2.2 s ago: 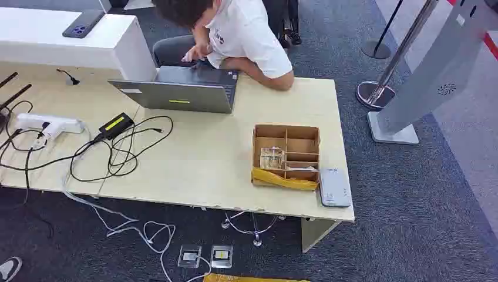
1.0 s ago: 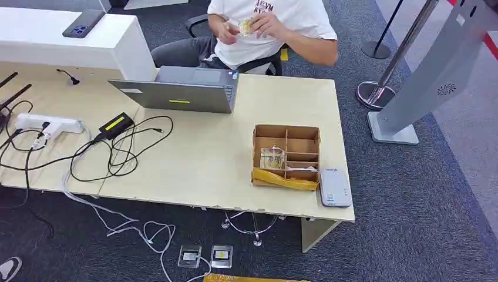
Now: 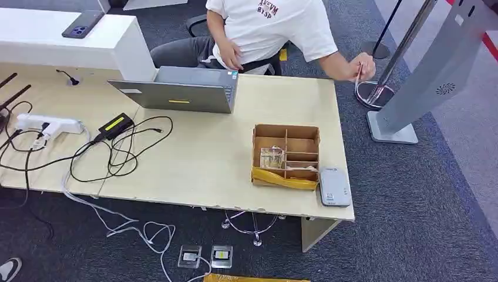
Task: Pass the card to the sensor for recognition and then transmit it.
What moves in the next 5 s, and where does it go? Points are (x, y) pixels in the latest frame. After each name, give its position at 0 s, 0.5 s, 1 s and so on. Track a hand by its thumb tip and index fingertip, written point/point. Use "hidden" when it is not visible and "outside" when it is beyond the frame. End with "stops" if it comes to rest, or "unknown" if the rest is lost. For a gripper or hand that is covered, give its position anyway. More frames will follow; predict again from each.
gold patterned card: (359, 75) (337, 97) (347, 82) (336, 71) (313, 107) (321, 132) (327, 134) (332, 131) (338, 127) (356, 150) (374, 173)
human hand on the left: (240, 55)/(241, 69) (238, 56)/(239, 70) (247, 54)/(247, 69) (246, 54)/(246, 69) (244, 54)/(244, 68) (244, 54)/(242, 68) (243, 54)/(241, 68) (242, 55)/(239, 68) (240, 56)/(237, 68) (227, 59)/(223, 68) (214, 62)/(208, 68)
human hand on the right: (356, 67)/(362, 70) (336, 90)/(340, 93) (344, 73)/(350, 74) (331, 60)/(338, 59) (306, 93)/(313, 96) (311, 119)/(317, 122) (298, 114)/(304, 118) (281, 100)/(287, 106) (264, 86)/(269, 93) (252, 80)/(255, 87) (240, 75)/(240, 80)
robot hand: outside outside outside (369, 129)/(410, 68) (319, 138)/(320, 86) (332, 142)/(332, 85) (336, 136)/(337, 91) (337, 127)/(340, 99) (338, 118)/(342, 107) (358, 145)/(362, 135) (378, 173)/(383, 163)

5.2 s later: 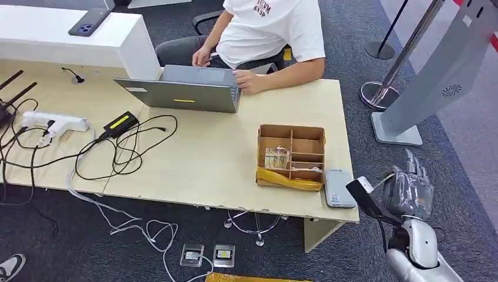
gold patterned card: (381, 182) (362, 180) (342, 178) (348, 183) (348, 189) (350, 182) (363, 138) (357, 102) (334, 97) (283, 95) (265, 108)
human hand on the right: (235, 72)/(234, 78) (235, 73)/(234, 78) (235, 73)/(234, 79) (235, 73)/(234, 79) (234, 75)/(233, 80) (234, 75)/(233, 80) (280, 77)/(295, 84) (320, 84)/(341, 92) (324, 99)/(338, 97) (280, 94)/(283, 97) (266, 99)/(269, 104)
robot hand: (386, 184)/(391, 175) (367, 178)/(372, 169) (349, 173)/(352, 164) (353, 181)/(356, 171) (353, 189)/(356, 180) (355, 181)/(359, 173) (368, 137)/(374, 125) (362, 99)/(367, 84) (340, 92)/(342, 77) (339, 104)/(353, 62) (311, 126)/(339, 81)

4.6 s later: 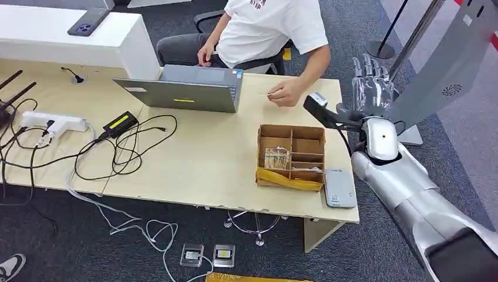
gold patterned card: (271, 94) (263, 111) stops
human hand on the right: (269, 92)/(269, 97) (265, 101)/(269, 105) stops
robot hand: (339, 107)/(356, 58) (303, 130)/(335, 86) (304, 170)/(335, 122) (318, 171)/(341, 124) (313, 174)/(327, 127) (301, 188)/(307, 143) (300, 191)/(307, 146) (306, 189)/(315, 147) (309, 186)/(317, 153) (311, 183)/(318, 158) (313, 180)/(319, 158)

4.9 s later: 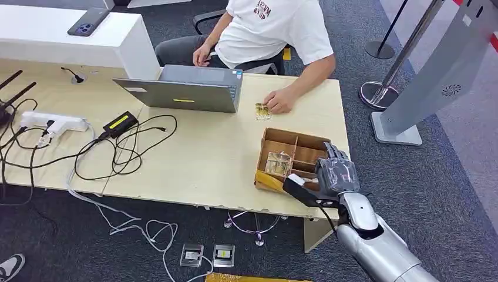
pale glossy card: (307, 178) (307, 176) hidden (302, 176) (302, 177) (302, 178) (302, 178) (302, 178) (302, 178) (305, 171) (309, 164)
robot hand: (314, 181)/(320, 162) (310, 176)/(318, 141) (312, 171)/(324, 131) (317, 171)/(329, 121) (302, 183)/(306, 132) (296, 189)/(303, 144) (298, 192)/(307, 149) (296, 191)/(303, 148) (299, 184)/(305, 158) (305, 176)/(310, 157) (310, 168)/(314, 152)

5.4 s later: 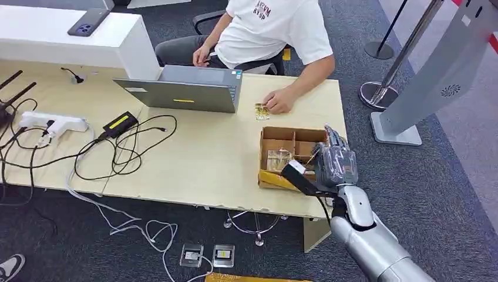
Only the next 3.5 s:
pale glossy card: (313, 157) (327, 123) (341, 90) (339, 105) (338, 119) (324, 142) (309, 162) (305, 171)
human hand on the right: (264, 101)/(268, 106) (297, 99)/(303, 104) (331, 96)/(338, 101) (334, 106)/(341, 111) (337, 117)/(344, 121) (332, 137)/(332, 143) (320, 160)/(318, 167) (316, 170)/(315, 176)
robot hand: (314, 161)/(318, 147) (330, 128)/(334, 116) (345, 95)/(350, 84) (345, 96)/(360, 70) (344, 97)/(369, 56) outside outside outside

